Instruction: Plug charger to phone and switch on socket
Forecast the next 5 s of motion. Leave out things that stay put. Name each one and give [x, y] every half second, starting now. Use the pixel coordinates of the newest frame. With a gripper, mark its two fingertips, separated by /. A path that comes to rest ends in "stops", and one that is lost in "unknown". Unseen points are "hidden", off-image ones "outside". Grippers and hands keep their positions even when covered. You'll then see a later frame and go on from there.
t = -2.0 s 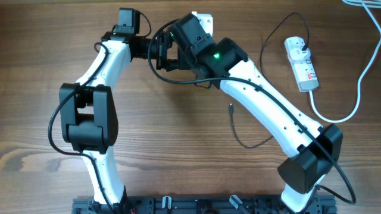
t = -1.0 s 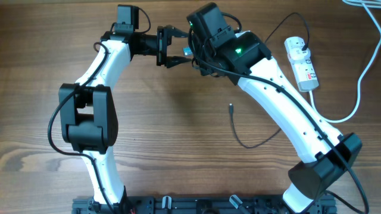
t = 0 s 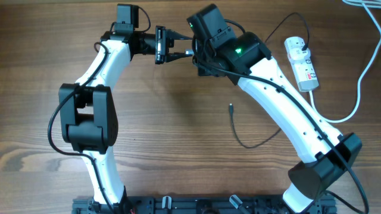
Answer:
blue-screen smartphone: [200, 51] [198, 50] [196, 49] hidden [177, 62] [126, 68] [126, 68] [126, 68] [126, 68] [128, 60] [150, 43]
black charger cable: [272, 86] [272, 86] [272, 86] [272, 86] [272, 86] [272, 86] [272, 86] [272, 86] [272, 86] [271, 85] [262, 82]
robot's left gripper: [192, 54]/[192, 40] [192, 50]/[192, 42] [192, 46]/[192, 45] [185, 41]/[185, 41] [170, 57]/[170, 56] [118, 63]/[119, 62] [118, 63]/[119, 62] [118, 63]/[119, 62] [118, 63]/[119, 62] [121, 59]/[121, 59] [161, 34]/[161, 34]
robot's right gripper: [201, 51]/[201, 52] [197, 50]/[197, 51] [185, 37]/[189, 52] [230, 14]/[259, 31] [245, 81]/[277, 83] [228, 109]/[242, 109] [227, 116]/[238, 116] [228, 118]/[238, 117] [231, 116]/[234, 116] [231, 114]/[231, 113] [217, 97]/[217, 97]

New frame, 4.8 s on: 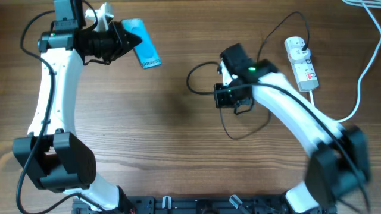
blue-screen smartphone: [142, 43] [162, 43] [183, 43] [204, 42] [204, 43] stops
black charger cable: [264, 83] [259, 81] [255, 79] [250, 77] stops
robot's left gripper: [142, 40]/[142, 40] [195, 39]/[195, 39] [200, 40]/[201, 40] [202, 40]/[202, 40] [202, 41]/[202, 41] [203, 41]/[203, 41] [203, 42]/[203, 42] [203, 42]/[203, 42] [205, 42]/[205, 42] [205, 43]/[206, 43] [202, 40]/[202, 40]
robot's right gripper: [219, 102]/[220, 102] [207, 106]/[208, 106] [206, 96]/[207, 96] [206, 93]/[207, 93] [206, 91]/[207, 91] [206, 90]/[206, 90] [206, 91]/[206, 90] [206, 90]/[206, 90] [206, 90]/[206, 90] [208, 89]/[208, 89] [205, 85]/[205, 84]

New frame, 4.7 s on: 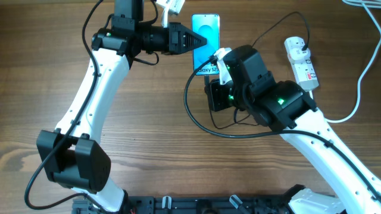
blue-screen smartphone: [207, 45] [204, 45] [202, 46] [207, 71] [208, 85] [201, 86] stops
black charger cable: [251, 77] [250, 77] [250, 77] [251, 84] [258, 88] stops
robot's left gripper: [205, 43]/[205, 43] [201, 39]/[201, 39] [201, 41]/[201, 41] [205, 70]/[205, 70] [208, 84]/[208, 84] [197, 84]/[202, 83] [179, 85]/[192, 84] [138, 44]/[171, 42] stops
robot's right gripper: [208, 88]/[208, 88] [204, 83]/[205, 83] [199, 79]/[213, 75] [250, 75]/[285, 80] [270, 83]/[304, 92] [267, 84]/[302, 92] [264, 90]/[299, 96] [326, 41]/[354, 60] [331, 59]/[351, 80] [311, 64]/[330, 83] [312, 61]/[331, 81]

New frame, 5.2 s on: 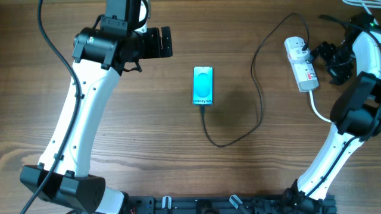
robot's right gripper: [312, 62]/[331, 82] [310, 63]/[329, 82] [308, 62]/[328, 80] [344, 56]/[363, 81] [339, 75]/[377, 96] [303, 120]/[328, 144] [304, 110]/[331, 131] [277, 103]/[312, 96] [273, 110]/[306, 105] [269, 112]/[301, 107] [270, 112]/[303, 107]

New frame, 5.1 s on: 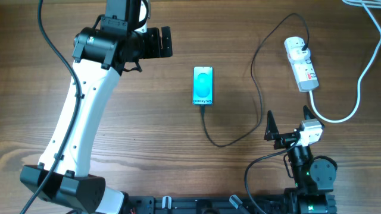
robot's left gripper: [137, 44]/[170, 42] [137, 44]/[170, 42] [137, 44]/[170, 42] [122, 59]/[156, 56] [101, 102]/[134, 97] [100, 115]/[133, 115] [100, 109]/[133, 112] [104, 113]/[135, 114] [99, 114]/[130, 113] stops

